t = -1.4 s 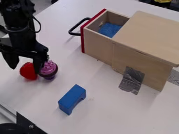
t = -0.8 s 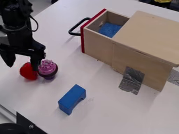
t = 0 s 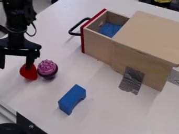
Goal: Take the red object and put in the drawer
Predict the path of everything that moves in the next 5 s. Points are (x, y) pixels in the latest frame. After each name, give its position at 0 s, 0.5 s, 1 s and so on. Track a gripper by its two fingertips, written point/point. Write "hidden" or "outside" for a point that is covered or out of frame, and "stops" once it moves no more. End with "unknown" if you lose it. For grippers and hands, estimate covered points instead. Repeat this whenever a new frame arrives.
red toy strawberry: (29, 71) (28, 70) (27, 70) (27, 70) (25, 71) (22, 71) (19, 71) (18, 71) (17, 70) (20, 64) (43, 41)
black robot gripper: (2, 68)/(28, 69) (6, 70)/(31, 71) (11, 71)/(36, 72) (7, 70)/(32, 69) (4, 72)/(29, 70) (4, 76)/(29, 74) (5, 77)/(29, 77) (6, 75)/(28, 74) (5, 73)/(27, 72) (9, 67)/(30, 66) (33, 42)/(53, 44)

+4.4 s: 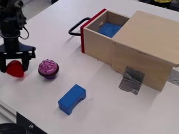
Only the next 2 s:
red toy strawberry: (15, 69) (39, 46) (67, 26) (80, 21) (87, 18)
black robot gripper: (4, 72)/(25, 70) (28, 47)/(48, 49) (57, 27)/(77, 29) (70, 22)/(89, 25) (78, 19)/(96, 22)

